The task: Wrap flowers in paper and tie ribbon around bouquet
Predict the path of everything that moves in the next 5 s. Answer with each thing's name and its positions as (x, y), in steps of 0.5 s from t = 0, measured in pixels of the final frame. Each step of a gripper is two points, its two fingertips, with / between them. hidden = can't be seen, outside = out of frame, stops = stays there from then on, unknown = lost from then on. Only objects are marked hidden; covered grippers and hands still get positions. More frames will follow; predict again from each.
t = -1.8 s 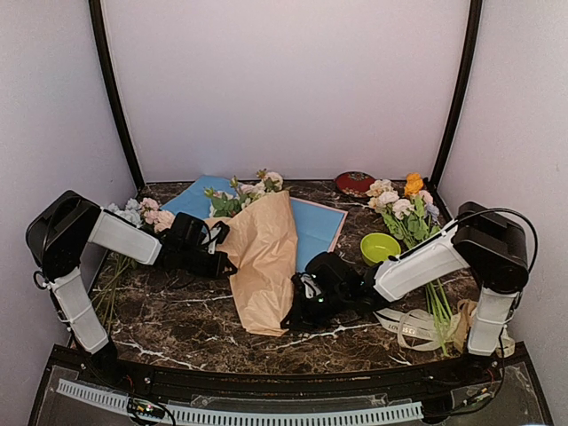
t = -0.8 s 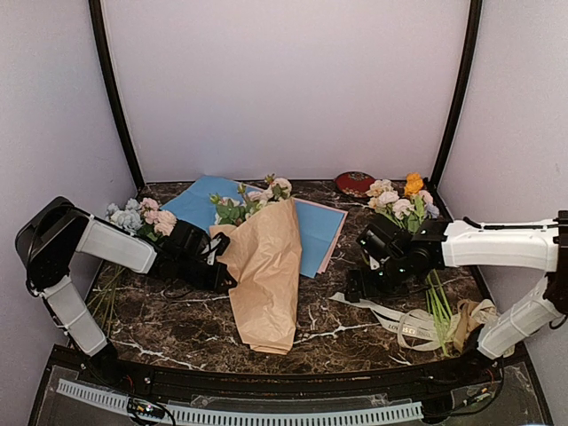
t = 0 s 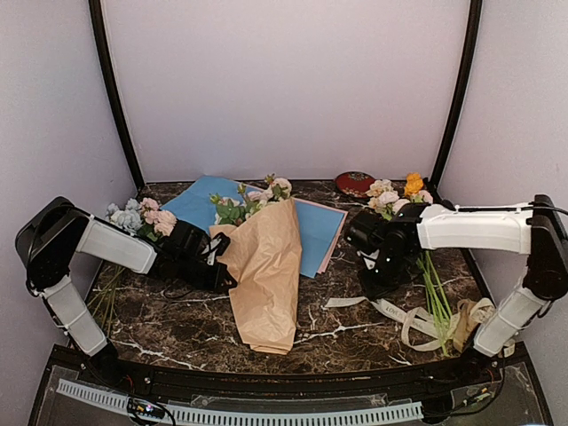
cream printed ribbon: (421, 321) (460, 262) (499, 203) (363, 292) (287, 354) stops
tan ribbon: (468, 325) (464, 327) (461, 328) (455, 331) stops
robot's left gripper: (235, 285)/(235, 285) (235, 285)/(235, 285) (234, 285)/(235, 285) (234, 284)/(234, 284) (234, 284)/(234, 284) (234, 284)/(234, 285) (235, 285)/(235, 285) (231, 283)/(235, 284) (250, 304)/(256, 317) (248, 380)/(243, 407) (234, 395)/(226, 417)
robot's right gripper: (376, 294)/(376, 294) (443, 100)/(443, 100) (550, 9)/(549, 9) (232, 212)/(232, 212) (232, 293)/(256, 266) (271, 297)/(301, 298) (268, 300)/(287, 304) (274, 302)/(274, 302) (274, 301)/(274, 301) stops

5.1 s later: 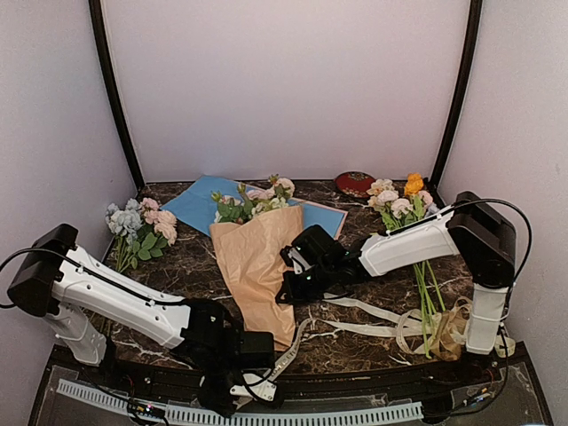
bouquet wrapped in brown paper: (258, 256) (259, 251) (260, 247) (263, 247) (265, 254) (266, 255) (266, 256) (273, 262) stops
cream printed ribbon: (286, 358) (289, 343) (293, 328) (286, 311) (261, 293) (257, 288) (277, 294) (284, 298) (284, 298) (327, 315) (341, 316)
looped cream ribbon: (413, 320) (413, 320) (413, 320) (408, 320) (395, 320) (389, 319) (389, 319) (389, 319) (389, 319) (407, 323) (423, 323)
tan ribbon: (452, 332) (452, 332) (452, 332) (446, 332) (428, 330) (414, 328) (414, 328) (414, 328) (414, 328) (440, 334) (460, 335)
pink and orange flower bunch: (411, 231) (411, 231) (411, 231) (409, 231) (403, 231) (400, 231) (400, 231) (400, 231) (400, 231) (414, 232) (423, 232)
lime green bowl: (380, 250) (380, 250) (380, 250) (380, 250) hidden (364, 247) stops
robot's left gripper: (234, 397)/(227, 417) (231, 379)/(231, 379) (218, 341)/(218, 341) (185, 287)/(185, 288) (158, 214)/(158, 215) (169, 176)/(170, 176) (263, 257)/(263, 258) (264, 290)/(264, 290) (263, 290)/(264, 290) (260, 289)/(260, 289) (255, 284)/(255, 284)
robot's right gripper: (278, 300)/(278, 300) (276, 295)/(276, 295) (277, 283)/(277, 283) (283, 282)/(283, 282) (285, 291)/(286, 291) (284, 298)/(284, 298) (282, 299)/(282, 299) (294, 302)/(297, 302) (343, 278)/(352, 279) (400, 290)/(408, 289) (428, 273)/(440, 273)

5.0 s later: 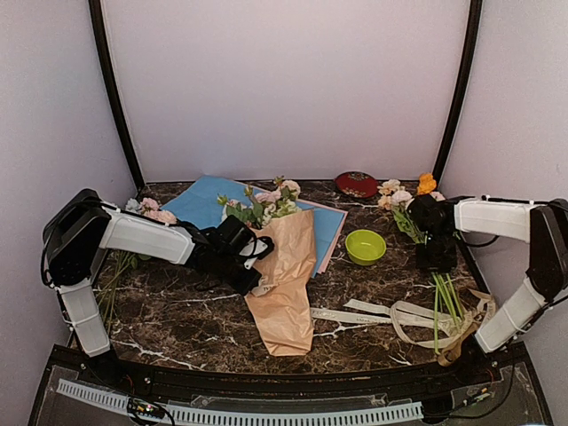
cream printed ribbon: (342, 316) (342, 316) (342, 317) (337, 312) (323, 298) (313, 288) (315, 297) (317, 306) (342, 325) (351, 335) (351, 335)
looped cream ribbon: (424, 323) (424, 323) (425, 323) (420, 320) (403, 313) (389, 307) (391, 307) (393, 308) (415, 311) (426, 312) (426, 312)
tan ribbon: (461, 335) (461, 335) (461, 335) (453, 333) (432, 329) (415, 325) (415, 325) (415, 325) (437, 327) (447, 328) (447, 328)
pink and orange flower bunch: (423, 232) (423, 232) (423, 232) (420, 232) (412, 234) (405, 235) (406, 233) (406, 231) (412, 230) stops
robot's right gripper: (427, 271)/(438, 271) (345, 306)/(370, 299) (359, 329)/(374, 323) (334, 276)/(334, 276) (305, 246)/(305, 246) (268, 256)/(286, 251) (336, 265)/(353, 265) (345, 296)/(361, 292) (403, 302)/(422, 301) (386, 274)/(401, 274) (370, 320)/(382, 320)

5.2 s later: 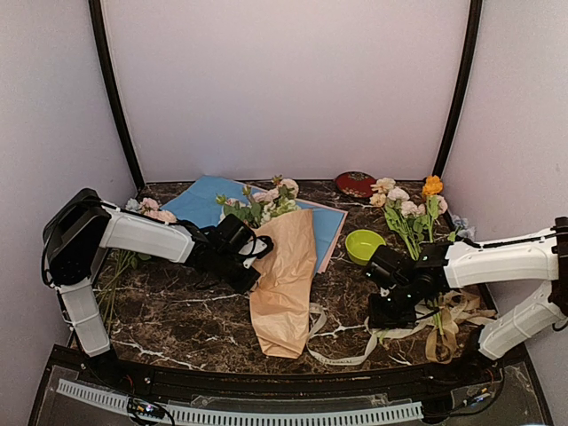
cream printed ribbon: (351, 335) (350, 330) (350, 315) (332, 287) (311, 281) (293, 304) (284, 322) (282, 327) (282, 327) (288, 322) (301, 318)
looped cream ribbon: (426, 312) (422, 311) (411, 306) (388, 298) (372, 297) (362, 307) (358, 311) (357, 313) (355, 315) (370, 312) (409, 291)
tan ribbon: (447, 328) (447, 327) (447, 325) (433, 319) (427, 318) (425, 318) (424, 318) (424, 318) (424, 318) (422, 316) (431, 312)
pink and orange flower bunch: (414, 231) (415, 231) (416, 232) (413, 238) (412, 240) (412, 240) (412, 240) (412, 240) (412, 240) (413, 224) (419, 212)
robot's right gripper: (370, 324)/(382, 324) (373, 325)/(383, 325) (368, 291)/(368, 291) (307, 242)/(307, 242) (265, 243)/(265, 243) (223, 211)/(229, 206) (309, 238)/(334, 232) (318, 312)/(338, 308) (336, 323)/(352, 319) (363, 314)/(364, 314) (435, 272)/(435, 272)

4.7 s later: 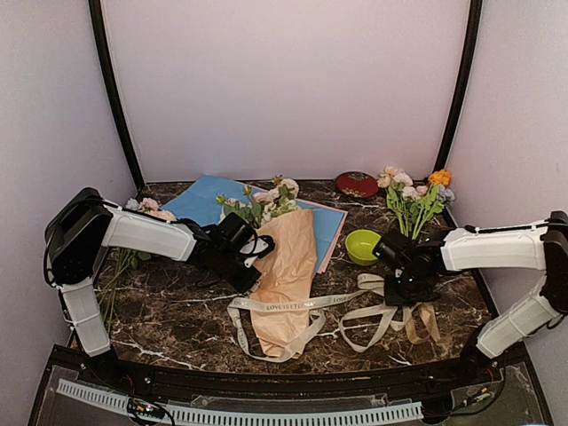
cream printed ribbon: (291, 319) (306, 317) (306, 317) (306, 317) (306, 317) (306, 316) (307, 313) (311, 303) (302, 303) (293, 303) (272, 297)
looped cream ribbon: (377, 311) (426, 281) (448, 249) (436, 277) stops
tan ribbon: (422, 315) (436, 310) (437, 307) (432, 319) stops
pink and orange flower bunch: (414, 216) (422, 210) (425, 201) (426, 221) stops
robot's left gripper: (254, 283)/(254, 283) (254, 283)/(254, 283) (254, 283)/(254, 283) (254, 283)/(254, 284) (254, 283)/(254, 283) (254, 283)/(254, 283) (254, 283)/(254, 284) (251, 282)/(251, 283) (231, 280)/(231, 280) (222, 278)/(222, 278) (200, 242)/(200, 243)
robot's right gripper: (397, 300)/(397, 300) (453, 258)/(453, 258) (475, 174)/(475, 174) (443, 204)/(470, 209) (328, 307)/(352, 294) (310, 317)/(328, 303) (315, 300)/(317, 299) (344, 270)/(344, 270) (353, 234)/(354, 234) (319, 252)/(319, 252) (276, 266)/(276, 266)

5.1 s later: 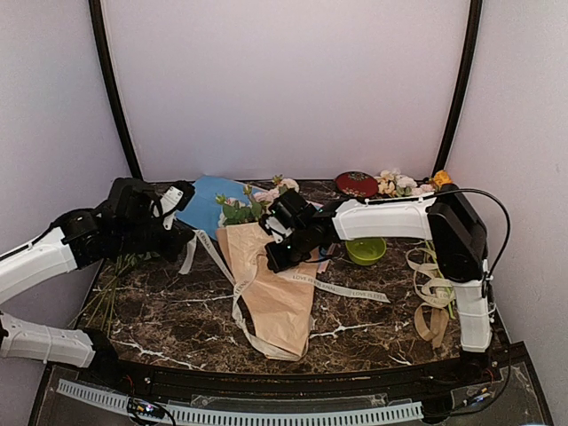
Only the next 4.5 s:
cream printed ribbon: (268, 296) (263, 295) (263, 305) (263, 316) (318, 287) (333, 272) (290, 287) (269, 274) (263, 272) (268, 278)
robot's left gripper: (193, 234)/(193, 234) (202, 234)/(202, 235) (242, 268)/(243, 268) (243, 281)/(243, 281) (243, 279)/(243, 280) (243, 279)/(243, 279) (237, 279)/(238, 279) (217, 219)/(217, 219) (201, 188)/(202, 189) (233, 213)/(233, 213)
robot's right gripper: (270, 267)/(270, 267) (260, 271)/(260, 271) (262, 277)/(262, 277) (260, 290)/(260, 290) (358, 259)/(358, 259) (349, 152)/(349, 152) (272, 263)/(272, 263) (259, 270)/(259, 270) (241, 273)/(241, 273) (234, 257)/(246, 259)

